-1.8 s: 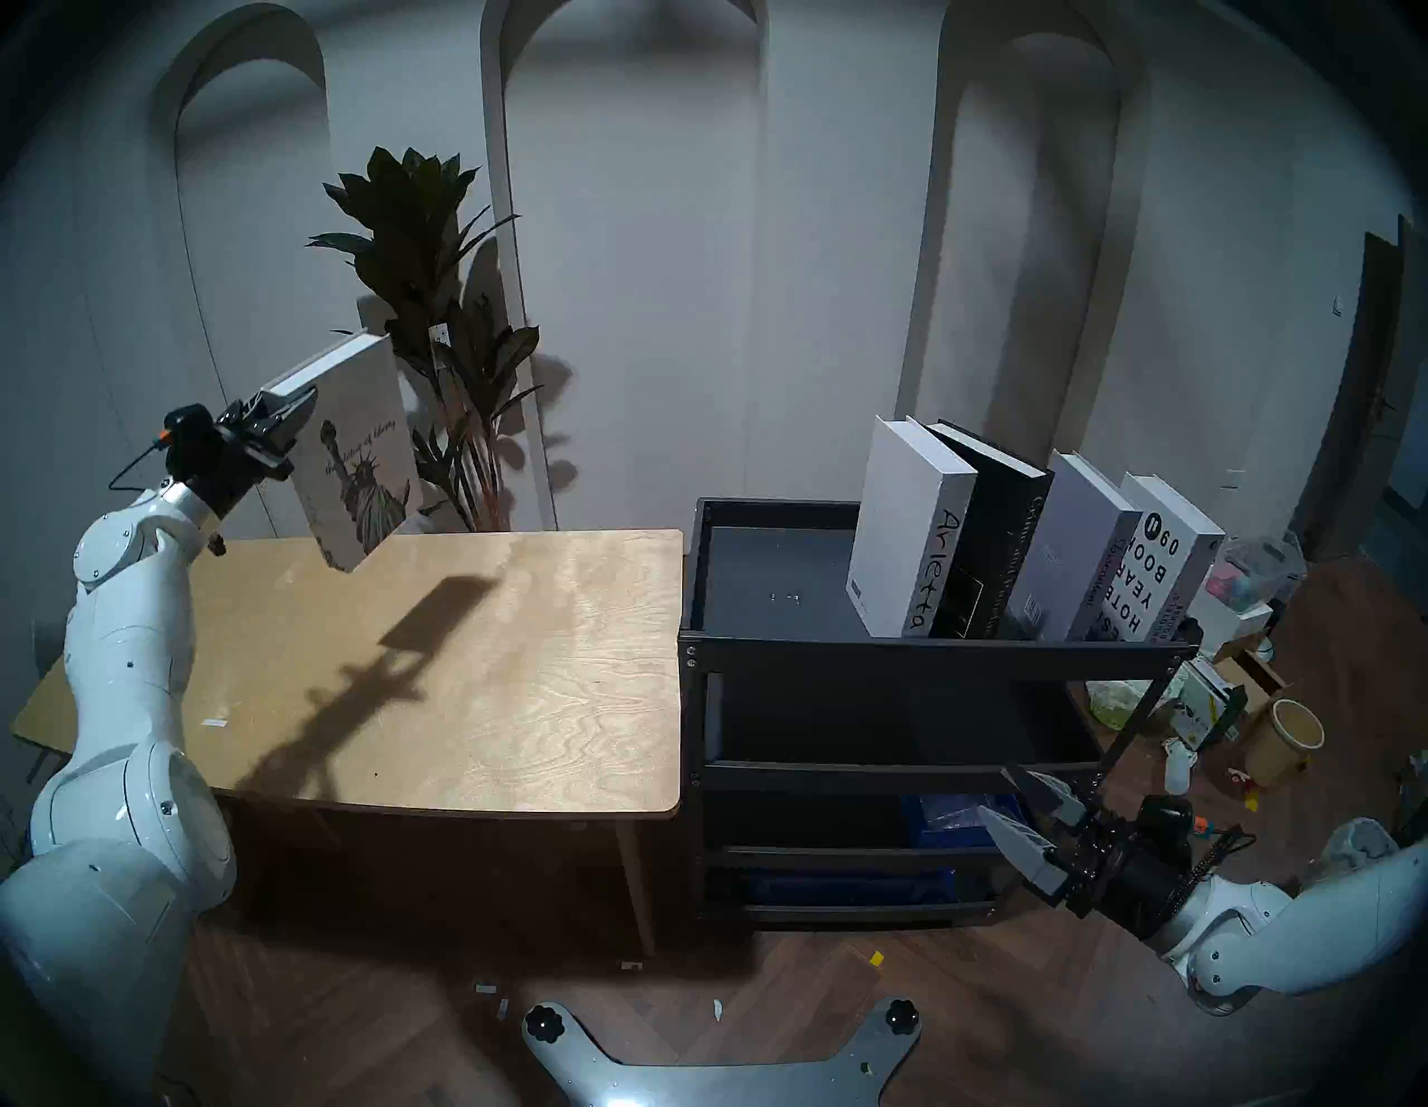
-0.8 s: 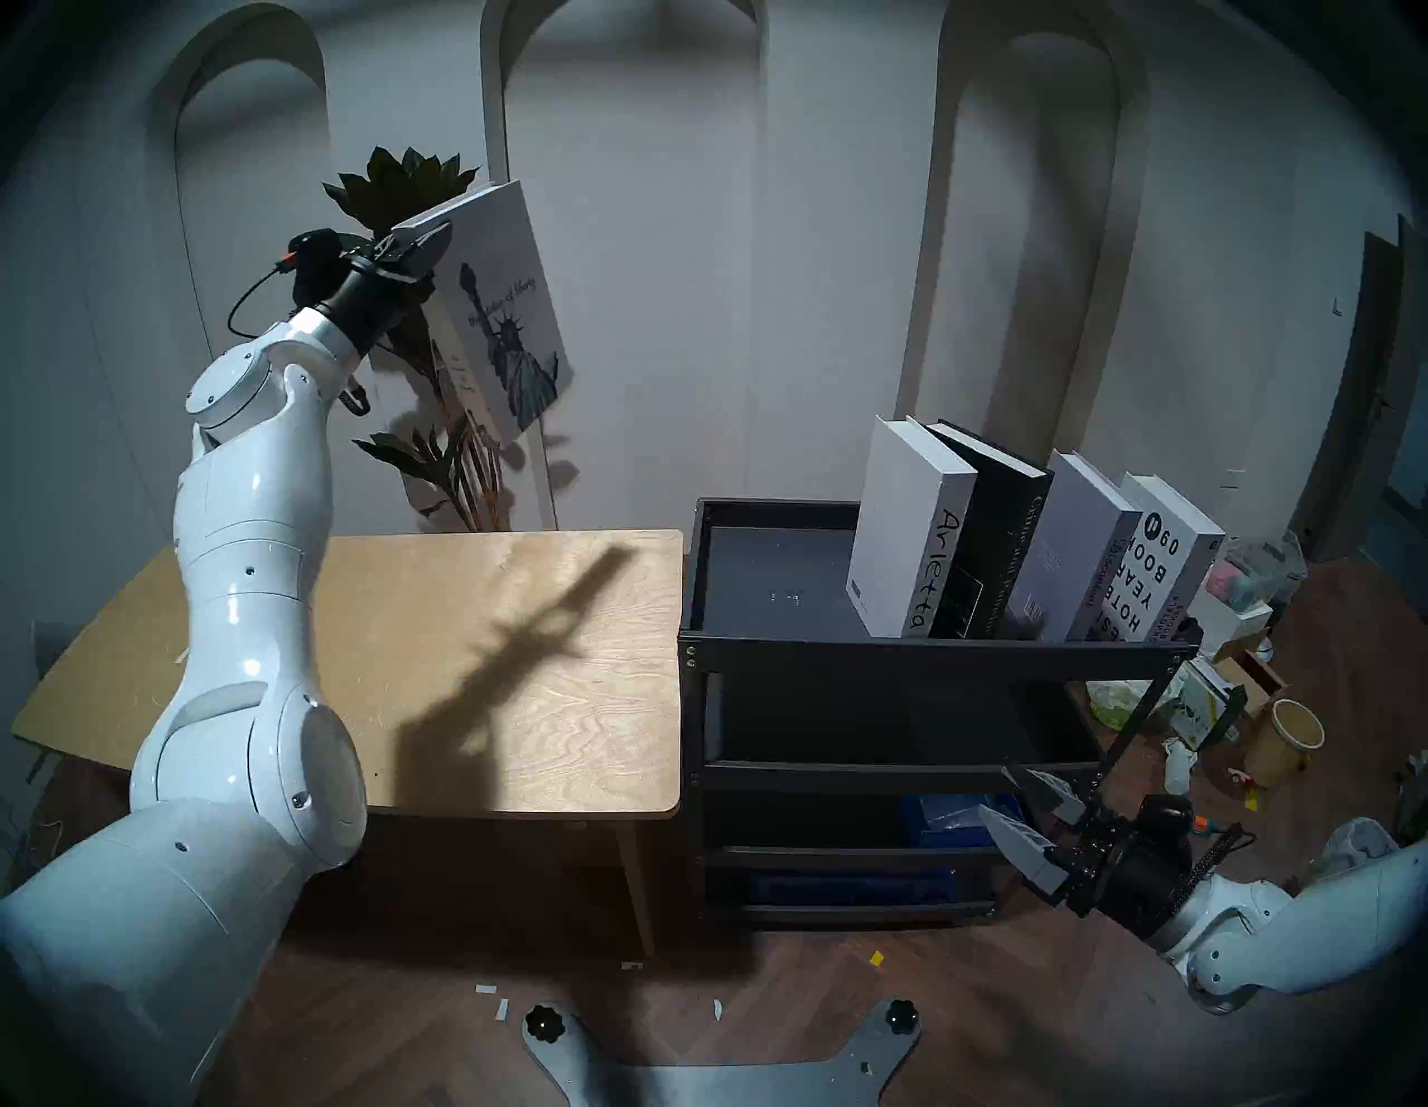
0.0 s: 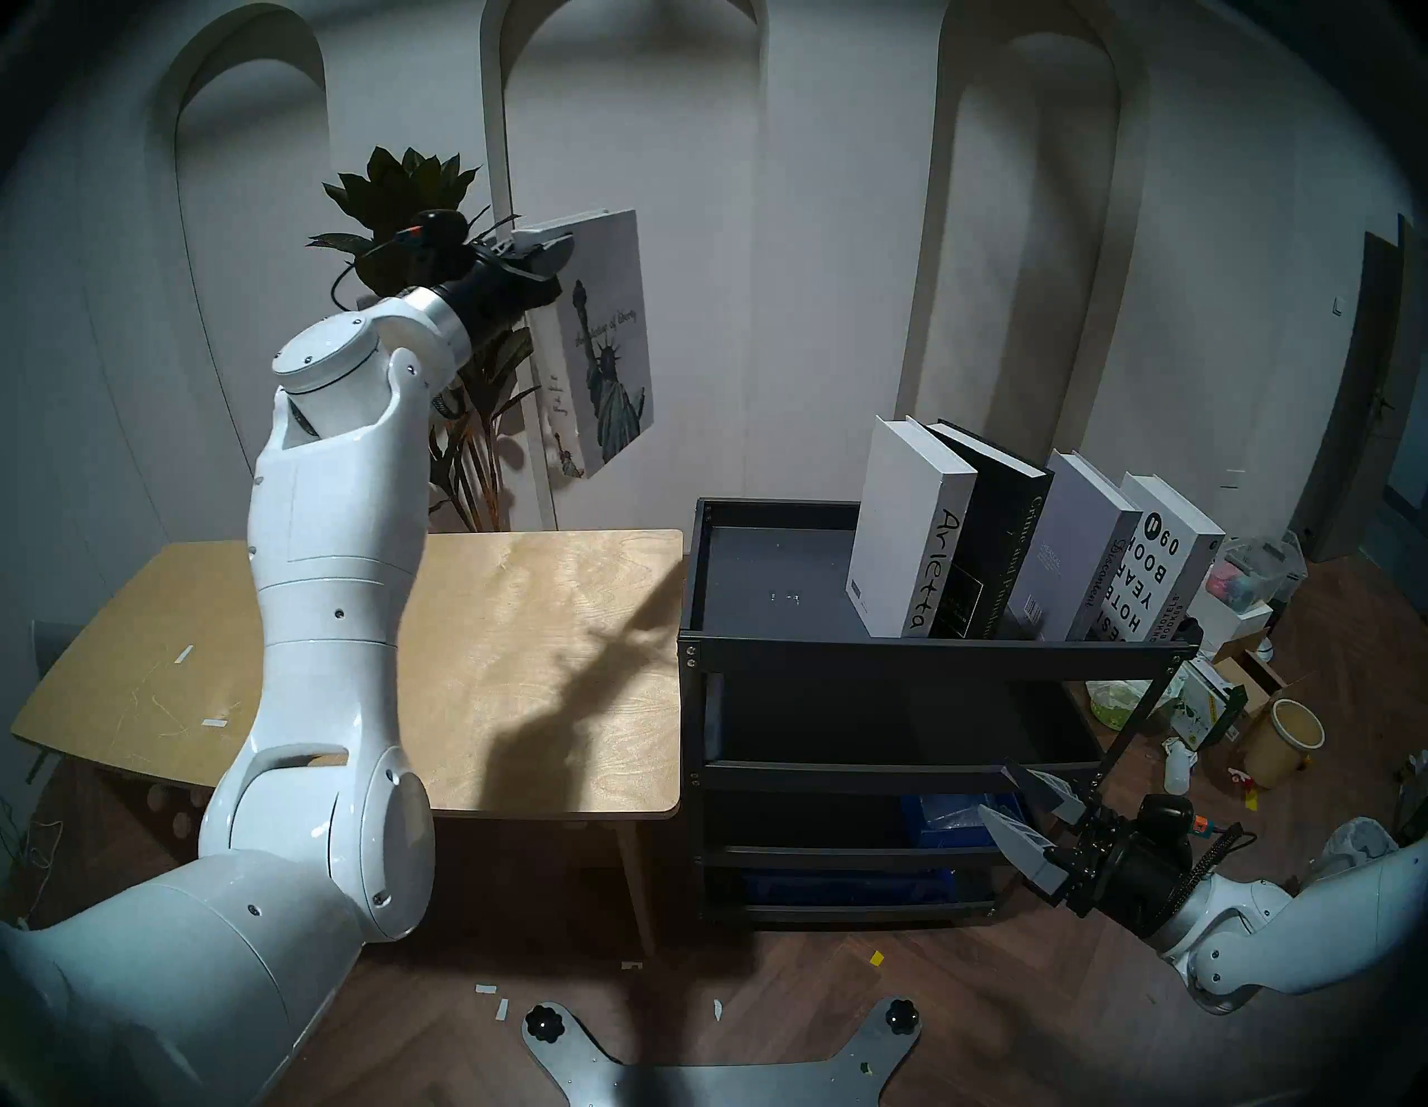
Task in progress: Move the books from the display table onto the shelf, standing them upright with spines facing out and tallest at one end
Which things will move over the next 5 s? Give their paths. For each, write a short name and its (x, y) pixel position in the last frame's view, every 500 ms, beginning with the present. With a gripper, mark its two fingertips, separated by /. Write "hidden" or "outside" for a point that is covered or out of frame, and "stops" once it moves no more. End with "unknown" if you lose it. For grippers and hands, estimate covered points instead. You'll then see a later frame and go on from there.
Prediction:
white Statue of Liberty book: (587, 342) (614, 384) (511, 397) (579, 423) (635, 424) (681, 418) (711, 425) (723, 433) (728, 462) (730, 483) (739, 496)
robot's left gripper: (539, 232)/(560, 233) (579, 271)/(602, 273) (477, 277)/(504, 277) (558, 310)/(586, 307) (583, 306)/(611, 301) (644, 298)/(672, 293) (680, 316)/(707, 313) (704, 315)/(731, 316) (718, 363)/(744, 365) (715, 380)/(740, 381) (729, 395)/(754, 395)

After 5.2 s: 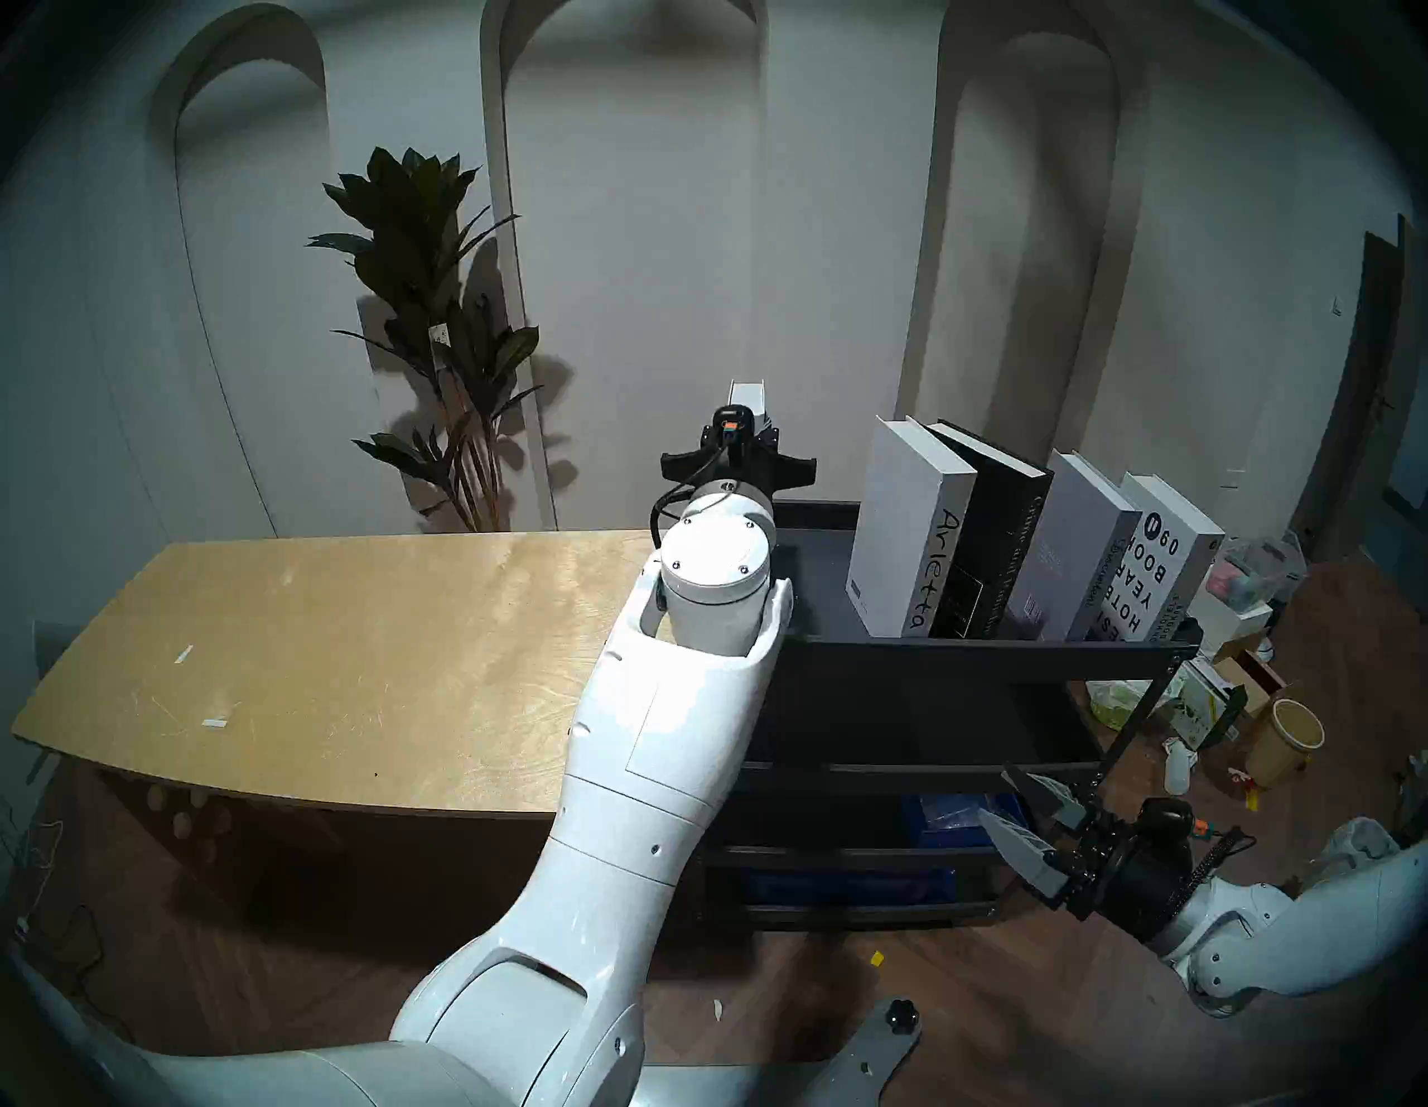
white Statue of Liberty book: (743, 504) (741, 516) (743, 520) (754, 523) (762, 524) stops
robot's left gripper: (734, 410)/(759, 411) (732, 432)/(757, 433) (737, 439)/(763, 440) (748, 448)/(774, 449) (748, 455)/(788, 458) (740, 455)/(813, 461) (739, 407)/(819, 414) (706, 368)/(787, 389) (588, 403)/(659, 432) (454, 437)/(520, 463) (398, 460)/(460, 482)
robot's right gripper: (998, 780)/(977, 818) (998, 780)/(977, 818) (998, 780)/(977, 818) (998, 780)/(977, 818) (998, 780)/(977, 818) (998, 780)/(977, 818) (998, 779)/(977, 818) (998, 779)/(977, 817) (998, 777)/(977, 816) (990, 765)/(969, 803) (919, 692)/(894, 725)

